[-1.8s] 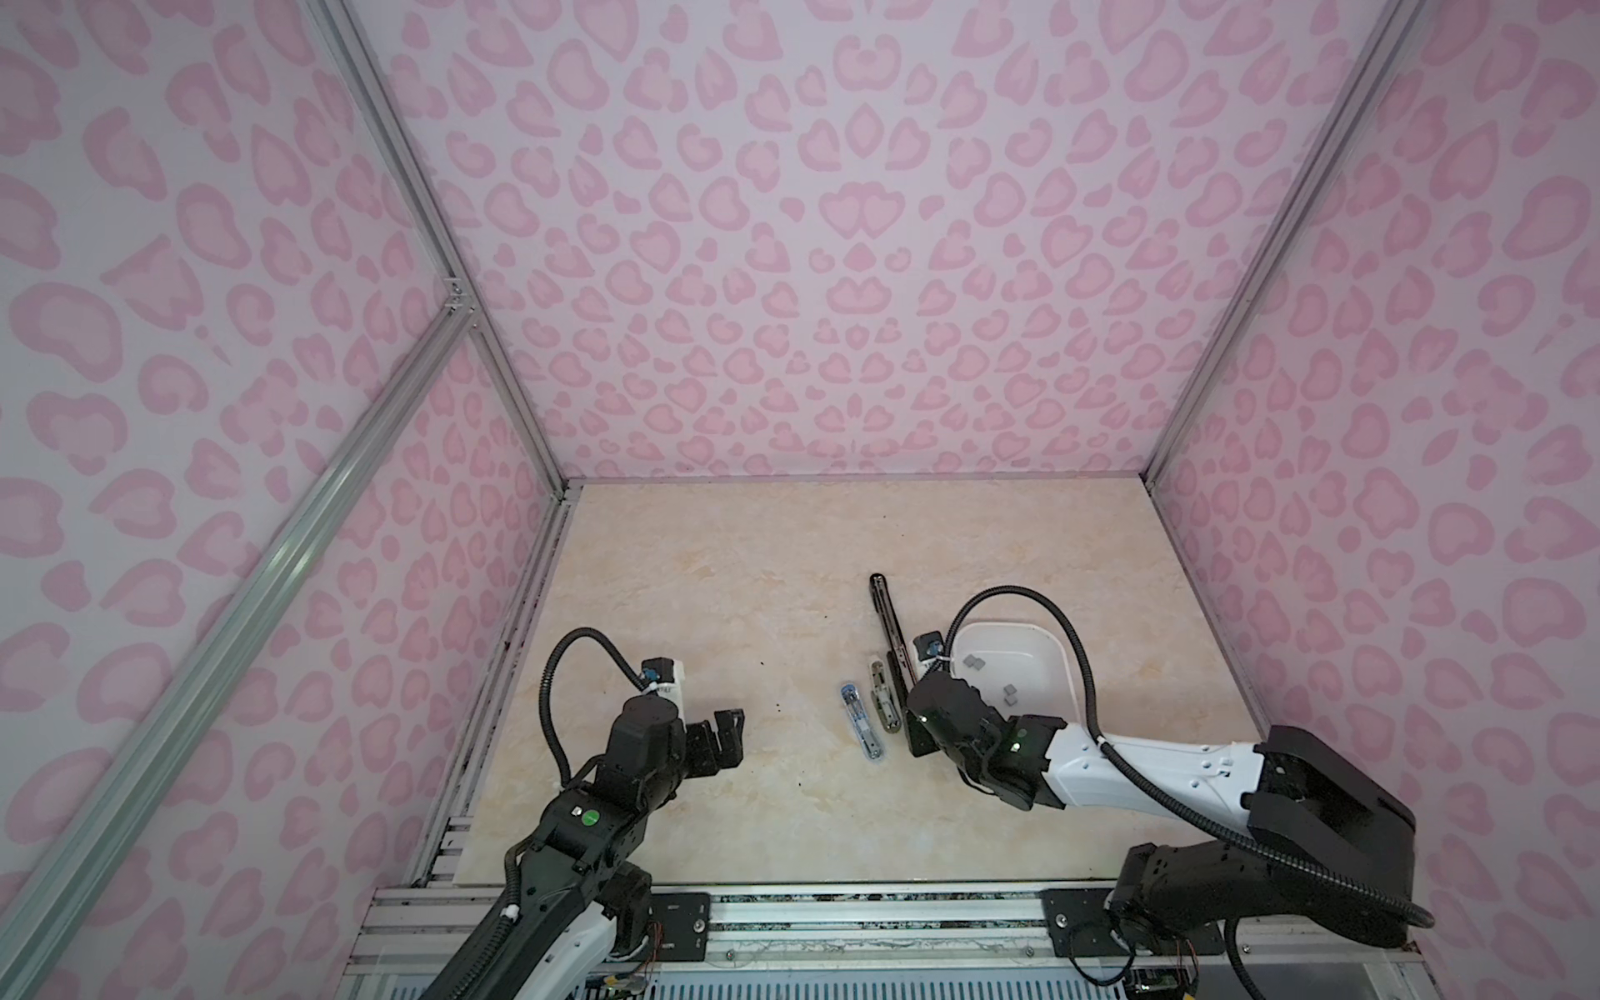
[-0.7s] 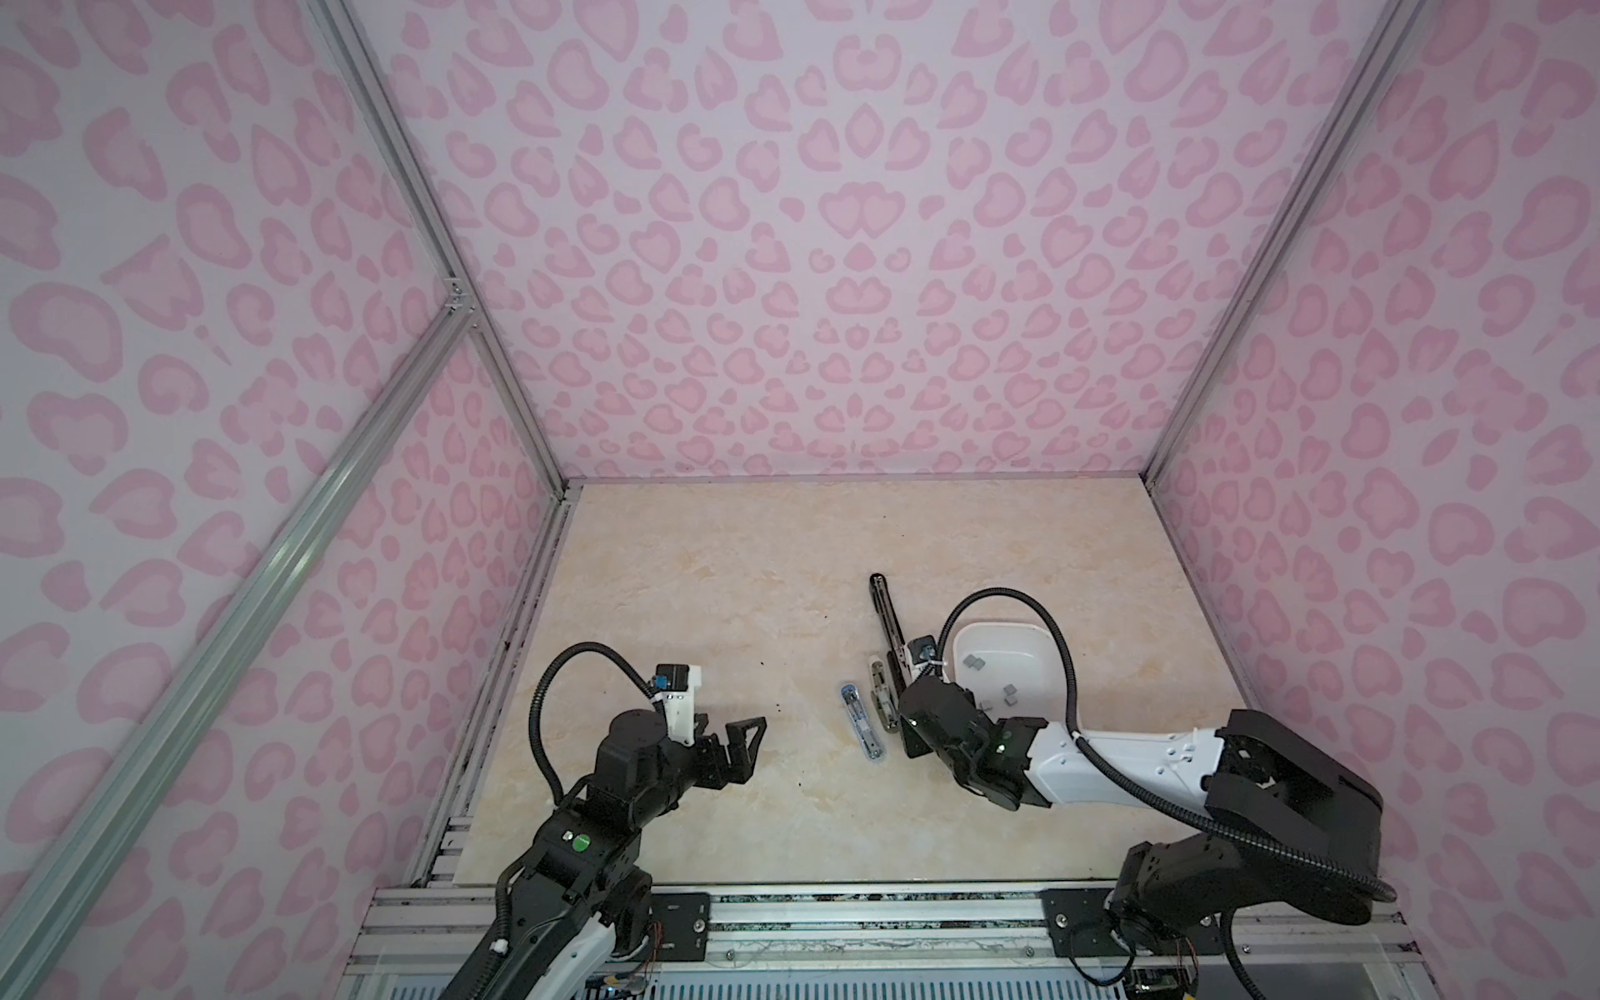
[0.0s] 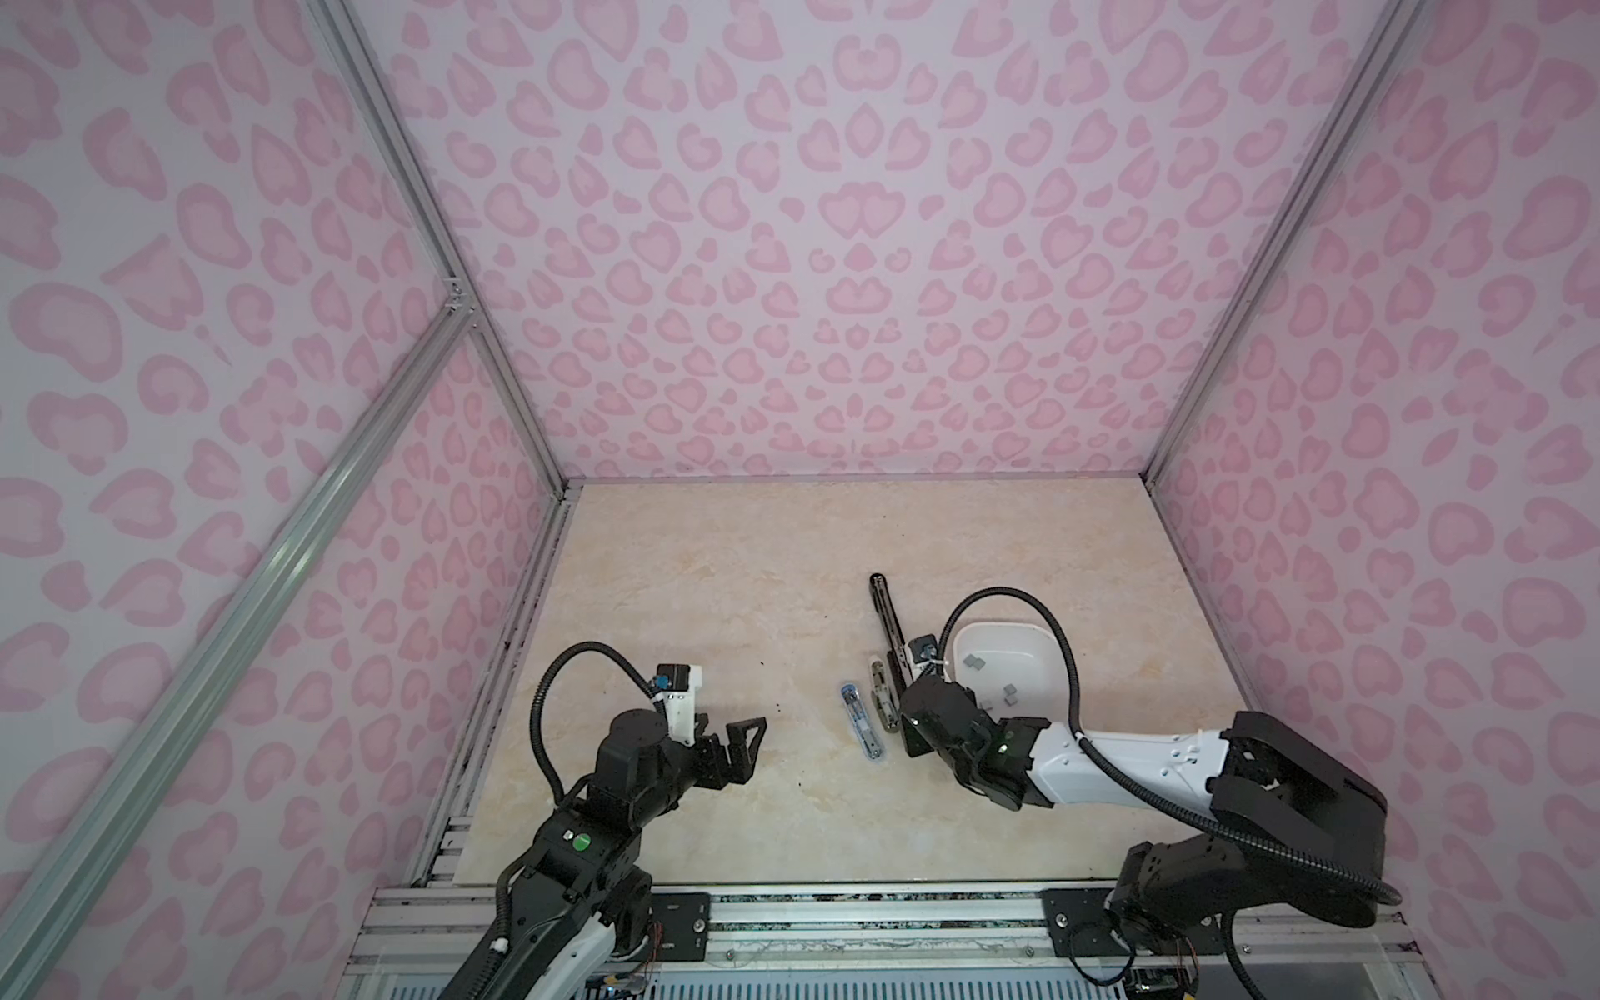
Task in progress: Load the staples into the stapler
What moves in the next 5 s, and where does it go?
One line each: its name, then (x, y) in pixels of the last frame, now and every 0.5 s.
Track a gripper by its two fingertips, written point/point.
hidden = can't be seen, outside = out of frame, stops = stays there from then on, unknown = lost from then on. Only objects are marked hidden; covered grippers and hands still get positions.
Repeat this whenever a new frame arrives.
robot's left gripper: (709, 718)/(764, 723) (709, 719)/(764, 724) (709, 719)/(764, 724) (709, 719)/(764, 724) (709, 719)/(764, 724) (709, 720)/(764, 724) (709, 720)/(764, 724) (708, 720)/(764, 724) (692, 708)/(748, 704) (694, 716)/(749, 710) (677, 717)/(735, 707)
robot's right gripper: (910, 697)/(916, 696) (911, 696)/(916, 695) (914, 699)/(919, 697) (913, 699)/(918, 697) (913, 704)/(923, 702) (910, 696)/(924, 693) (920, 702)/(927, 701) (919, 686)/(927, 684) (1018, 670)/(1031, 672) (1018, 671)/(1035, 674) (1002, 686)/(1021, 689)

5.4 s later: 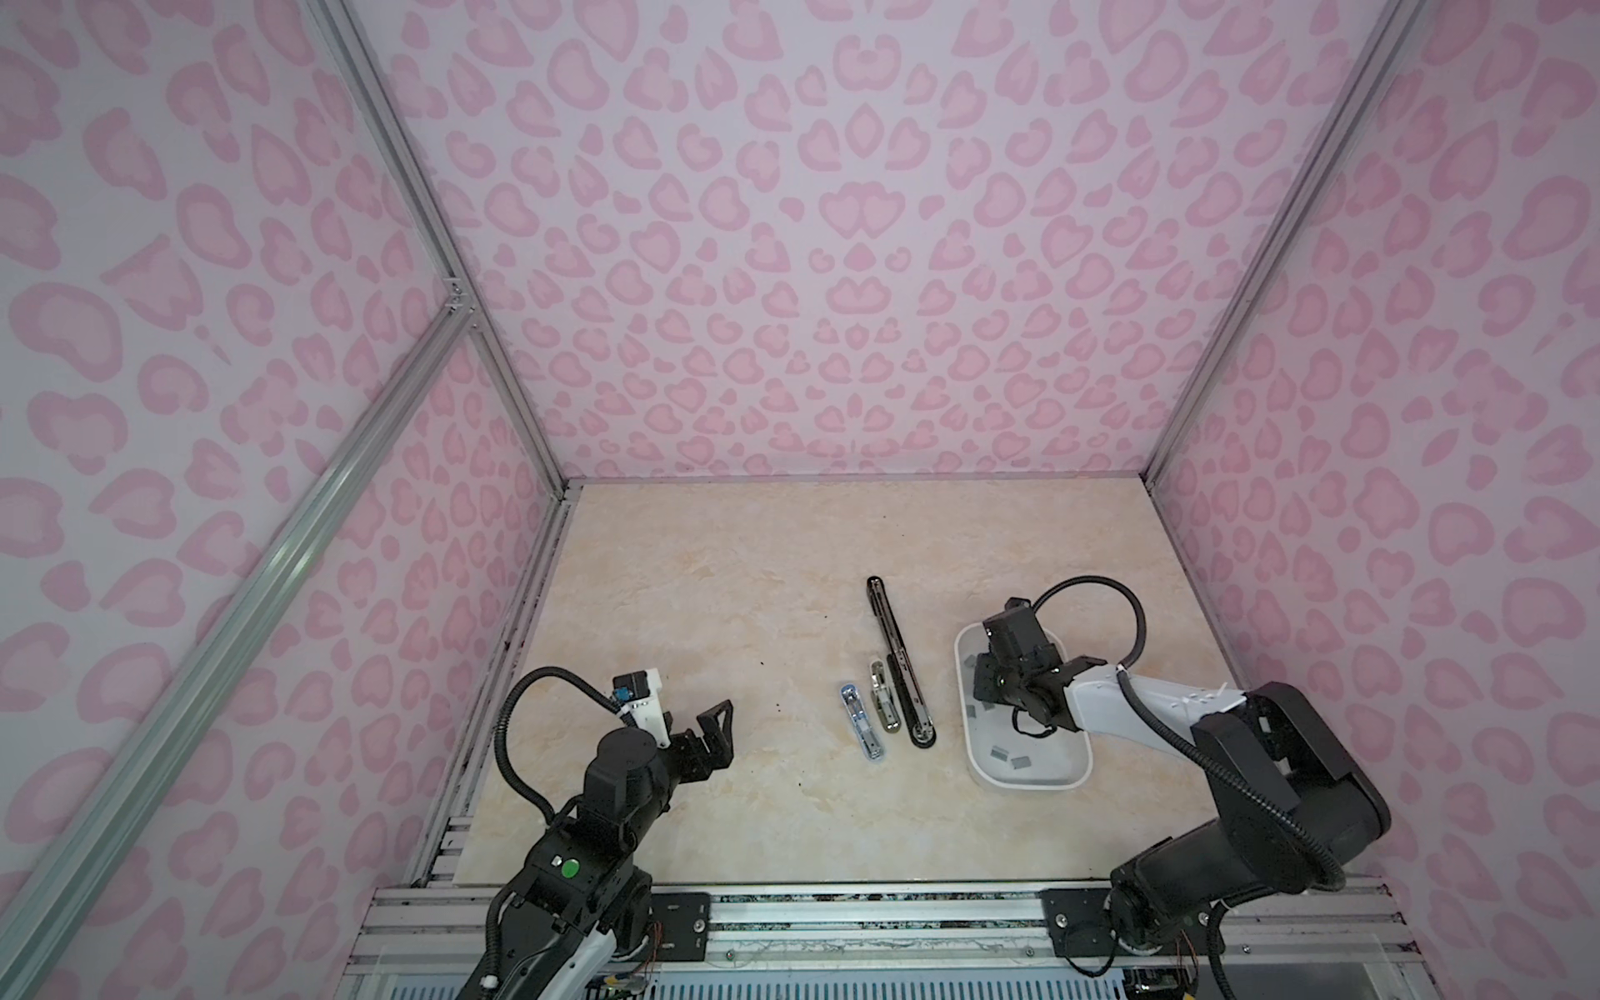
robot's right gripper: (983, 675)/(1001, 677) (977, 669)/(996, 670) (989, 676)/(1009, 676) (993, 681)/(1011, 681) (997, 683)/(1014, 684) (1008, 681)/(1022, 683) (1008, 683)/(1020, 685) (1006, 681)/(1014, 682) (1002, 668)/(1009, 669) (980, 653)/(986, 653) (913, 675)/(918, 674)

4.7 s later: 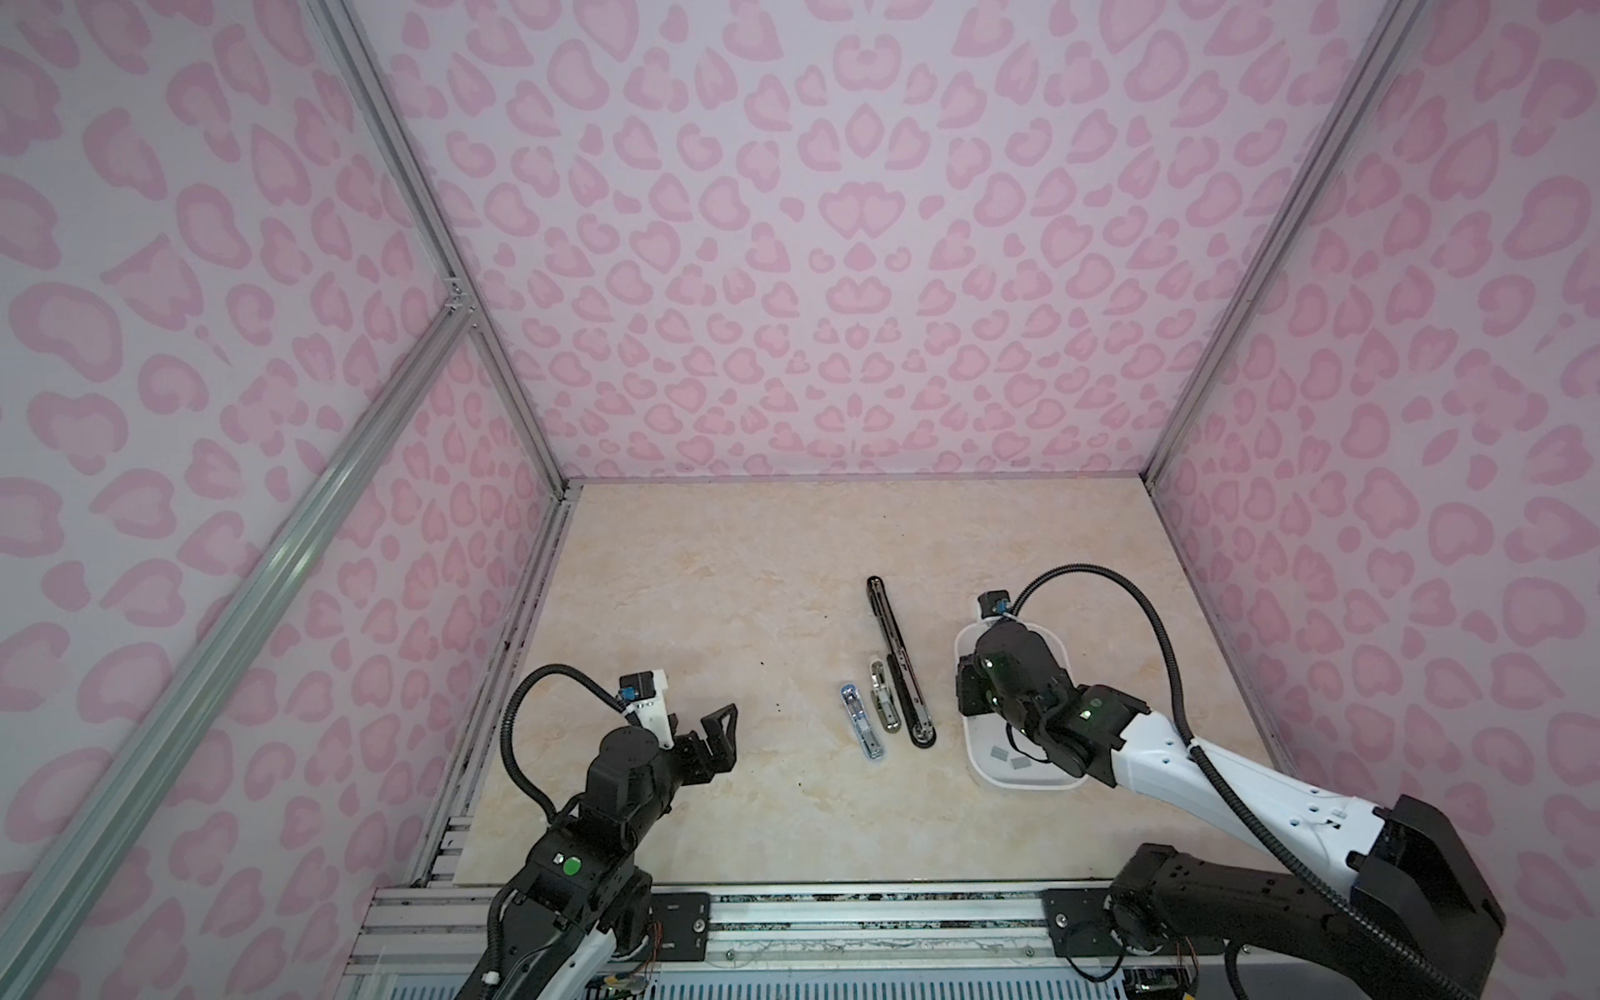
robot's right gripper: (961, 661)/(967, 660) (891, 684)/(896, 682) (876, 702)/(881, 700) stops

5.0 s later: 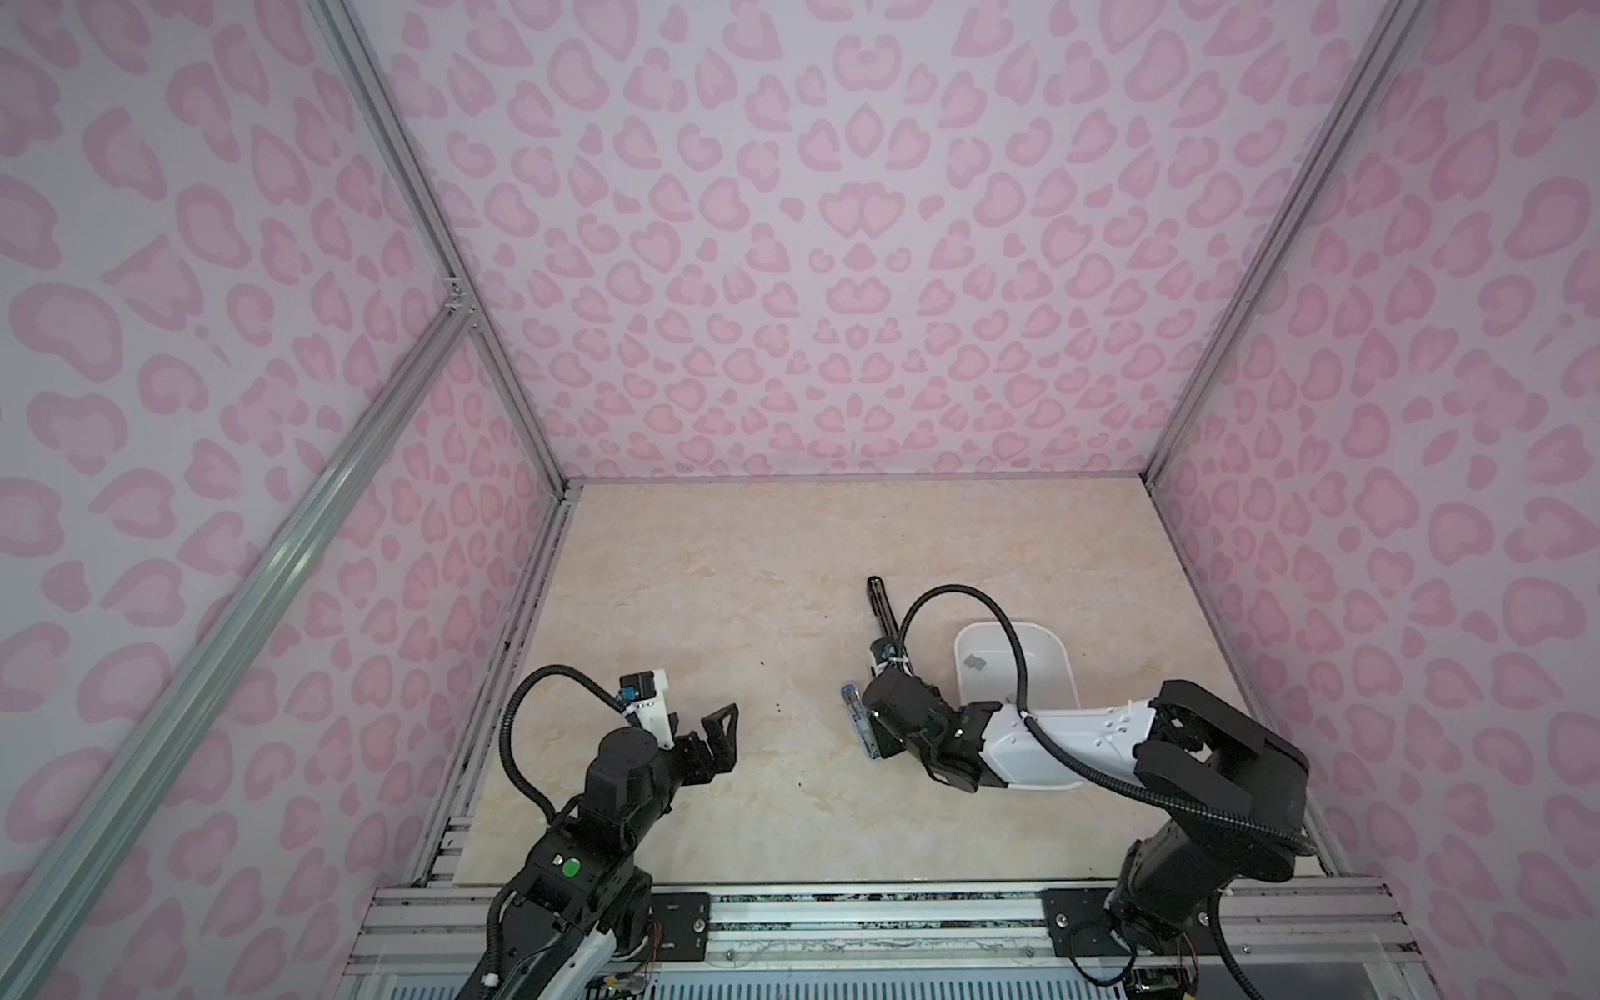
robot's right gripper: (883, 704)/(887, 702) (881, 707)/(891, 703) (886, 703)/(897, 699) (887, 704)/(896, 700) (894, 711)/(903, 708) (888, 706)/(897, 703) (886, 707)/(894, 704) (883, 699)/(892, 696) (891, 704)/(898, 701) (893, 683)/(902, 680) (1006, 653)/(1018, 655)

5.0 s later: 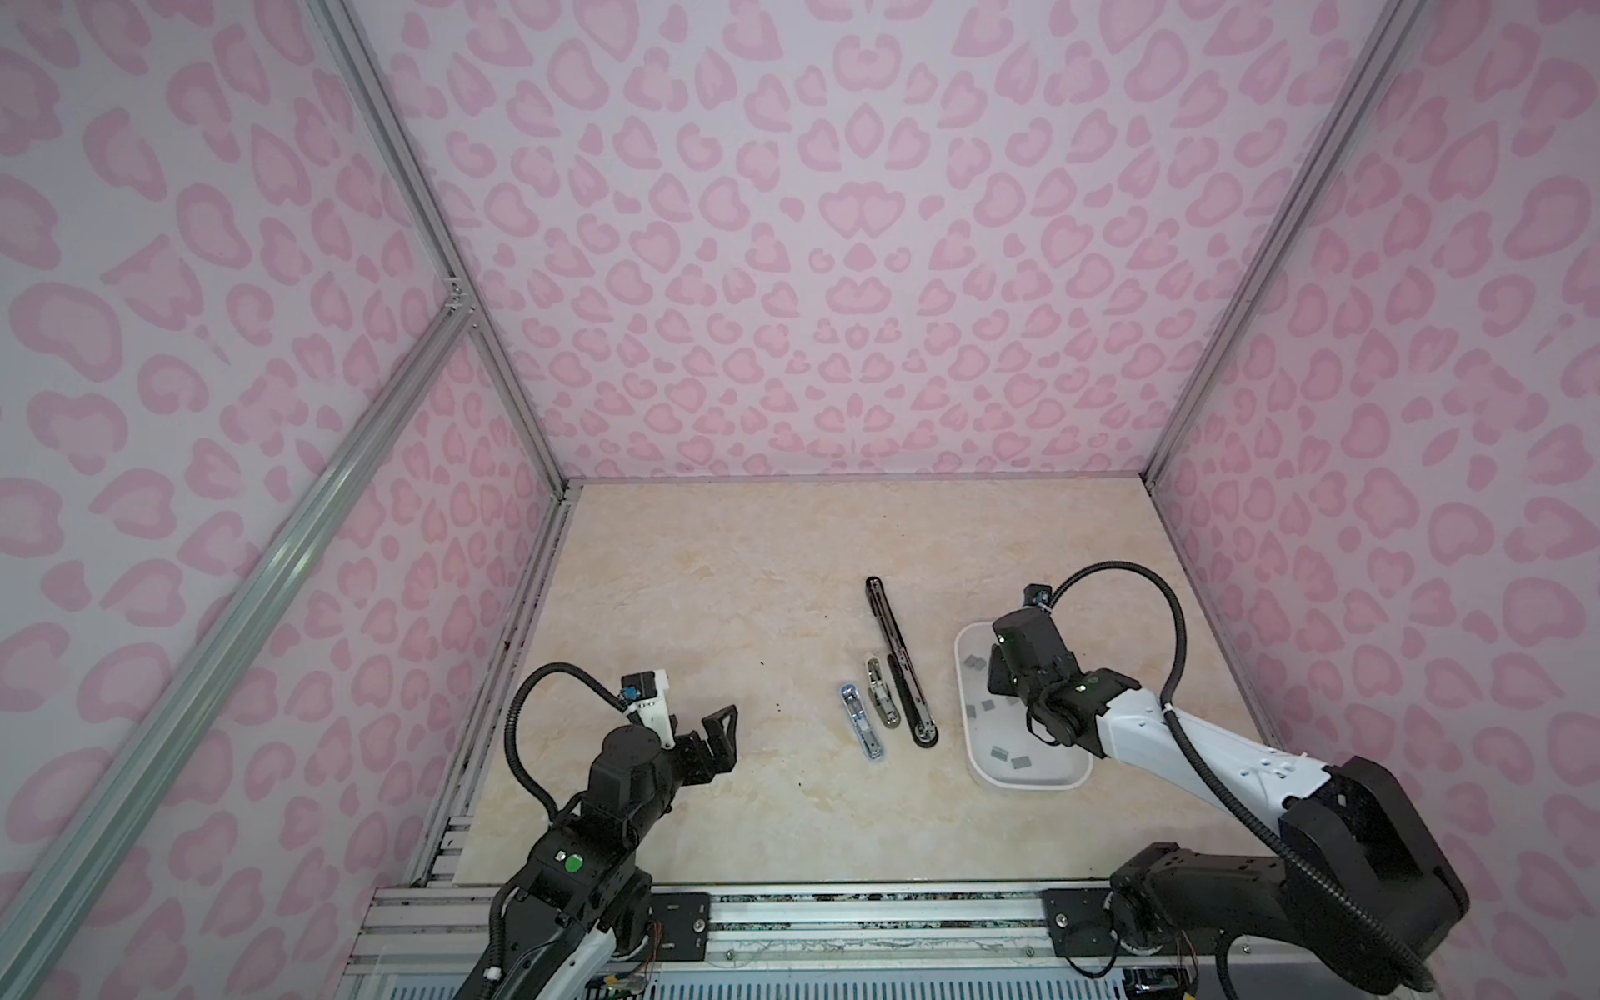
robot's right gripper: (1006, 653)/(1018, 655) (993, 686)/(1005, 689) (996, 693)/(1012, 699) (1002, 694)/(1022, 701) (998, 680)/(1015, 684) (970, 698)/(985, 700) (959, 703)/(974, 704) (966, 707)/(978, 707) stops

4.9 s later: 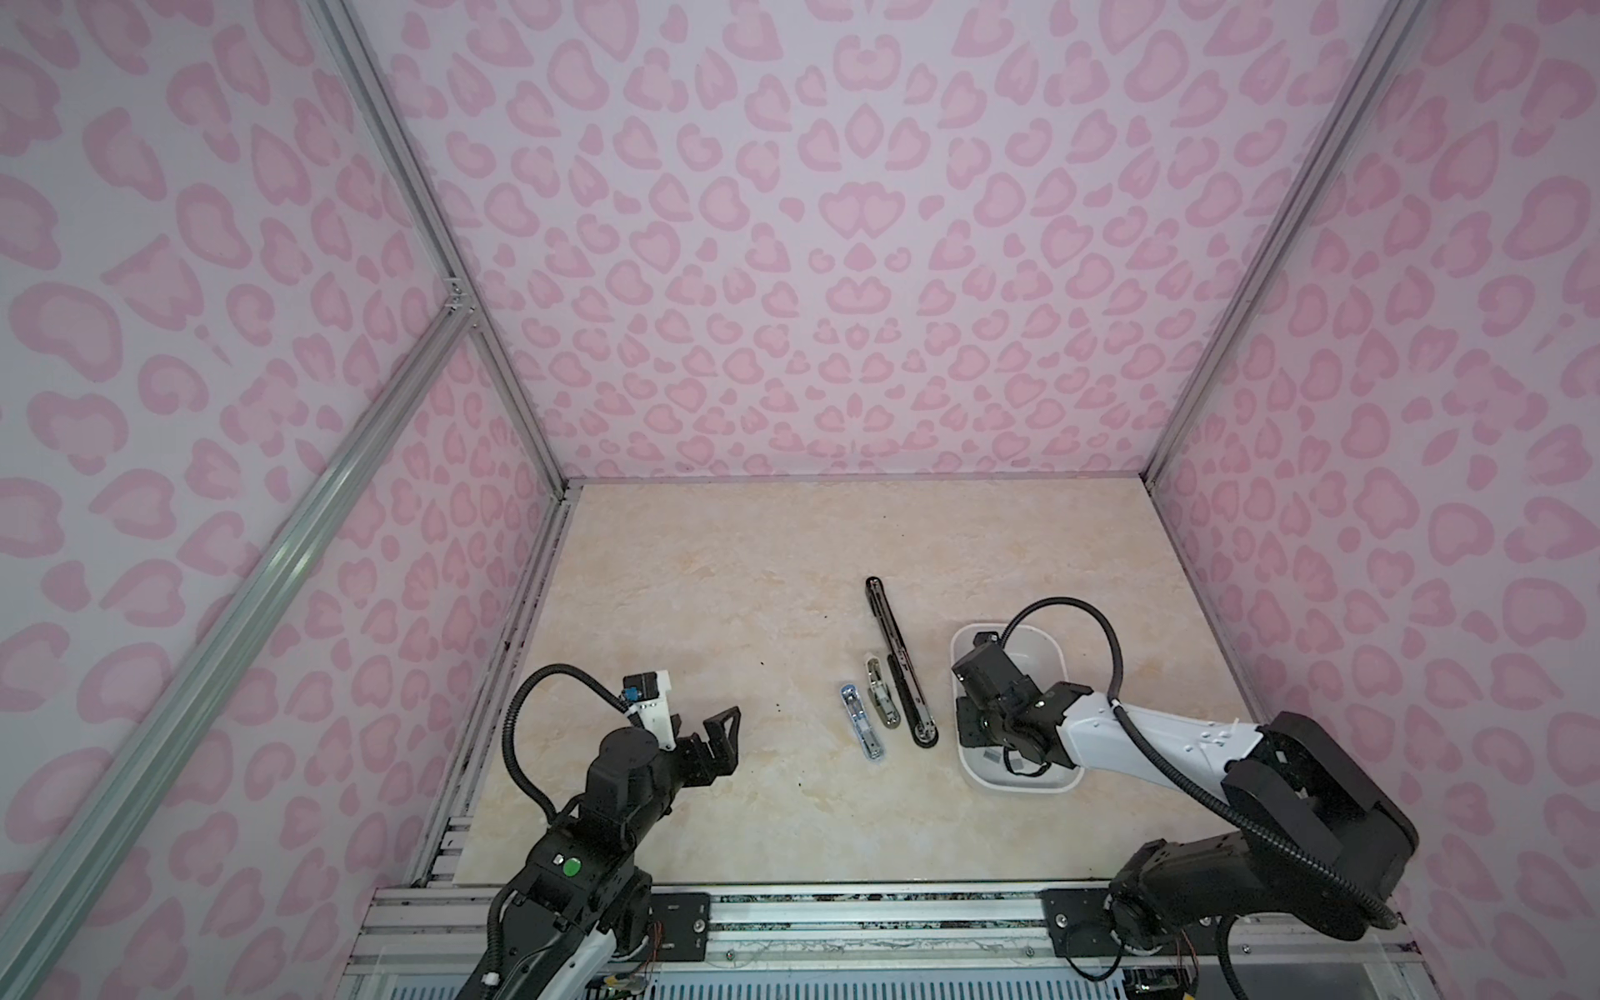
robot's right gripper: (970, 716)/(981, 716) (972, 716)/(980, 715) (970, 711)/(978, 711) (974, 691)/(981, 691) (986, 694)/(993, 694) (985, 674)/(990, 675) stops

